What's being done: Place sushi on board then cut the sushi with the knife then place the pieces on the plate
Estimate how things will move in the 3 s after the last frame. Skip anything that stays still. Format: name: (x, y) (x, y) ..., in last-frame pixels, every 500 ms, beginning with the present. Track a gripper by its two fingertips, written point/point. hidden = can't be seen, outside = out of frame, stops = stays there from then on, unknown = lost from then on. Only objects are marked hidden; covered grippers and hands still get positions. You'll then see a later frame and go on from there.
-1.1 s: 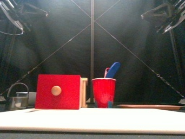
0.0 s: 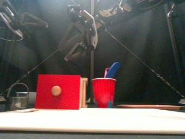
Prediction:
green toy sushi roll: hidden hidden hidden (62, 70) (81, 61) (109, 69) (113, 80)
left gripper: (47, 25)/(47, 27) (47, 26)/(46, 28) (47, 26)/(47, 29) (47, 29)/(47, 31) (47, 32)/(47, 34) (48, 33)/(47, 36) (48, 37)/(47, 39)
right gripper: (59, 49)/(65, 59) (59, 70)/(64, 73) (60, 79)/(65, 81) (62, 65)/(67, 67) (84, 50)/(89, 52) (111, 58)/(111, 56) (116, 72)/(111, 66)

